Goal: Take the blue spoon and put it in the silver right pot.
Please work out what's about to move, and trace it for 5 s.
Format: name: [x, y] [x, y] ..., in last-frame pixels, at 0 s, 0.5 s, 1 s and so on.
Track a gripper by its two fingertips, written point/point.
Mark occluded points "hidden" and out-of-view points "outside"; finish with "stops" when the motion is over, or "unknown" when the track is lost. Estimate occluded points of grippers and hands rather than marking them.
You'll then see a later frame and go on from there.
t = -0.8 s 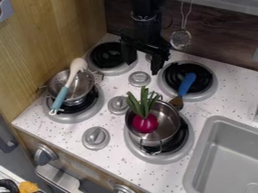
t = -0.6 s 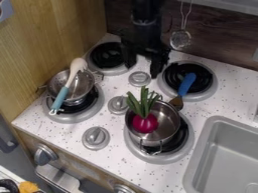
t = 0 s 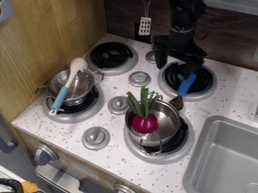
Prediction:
blue-handled metal spoon: [183, 91] [183, 91] [183, 91] [183, 91] [184, 93] [183, 94] [185, 95] [192, 96] [187, 97] [180, 99] [172, 102]
black robot gripper: [160, 68]/[186, 79] [168, 82]/[192, 91] [171, 83]/[195, 92] [177, 82]/[197, 90] [183, 81]/[197, 85] [180, 80]/[194, 84] [180, 79]/[195, 83] [184, 78]/[200, 81] [180, 79]/[196, 81] [173, 81]/[190, 83] [167, 85]/[182, 89]

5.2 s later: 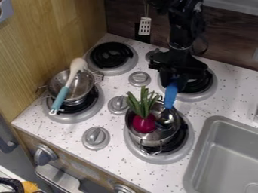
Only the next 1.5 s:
black robot gripper: [164, 87]/[179, 91] [162, 83]/[178, 89] [155, 83]/[180, 92] [152, 81]/[179, 92]

